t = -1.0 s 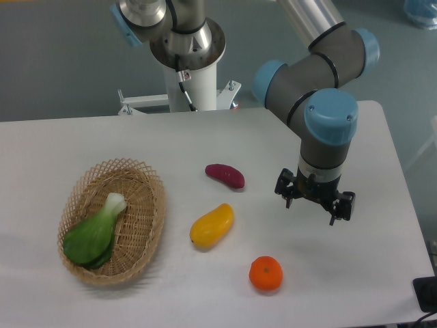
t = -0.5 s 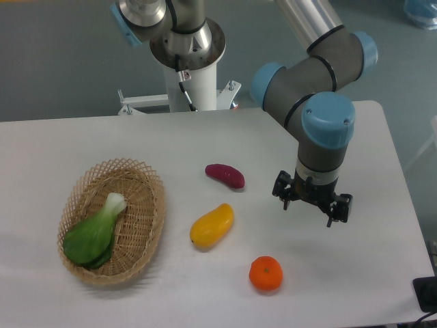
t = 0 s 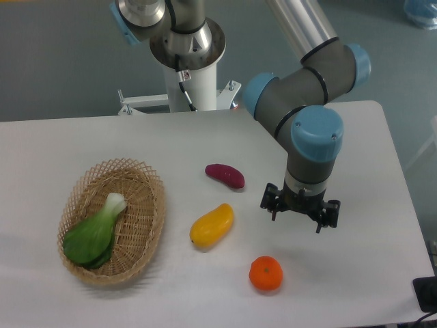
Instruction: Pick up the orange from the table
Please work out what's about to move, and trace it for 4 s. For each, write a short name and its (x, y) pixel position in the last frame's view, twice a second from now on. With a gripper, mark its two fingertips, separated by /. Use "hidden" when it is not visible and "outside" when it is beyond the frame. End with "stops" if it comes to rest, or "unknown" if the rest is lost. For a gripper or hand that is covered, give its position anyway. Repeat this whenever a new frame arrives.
orange: (266, 273) (266, 273) (266, 273) (266, 273) (263, 275) (261, 276) (269, 270) (280, 251) (290, 235)
gripper: (315, 229)/(275, 218) (305, 239)/(264, 230) (295, 263)/(255, 256) (287, 277)/(247, 270) (281, 276)/(243, 268) (276, 274)/(250, 269) (274, 276)/(253, 271) (294, 249)/(270, 242) (306, 238)/(280, 230)

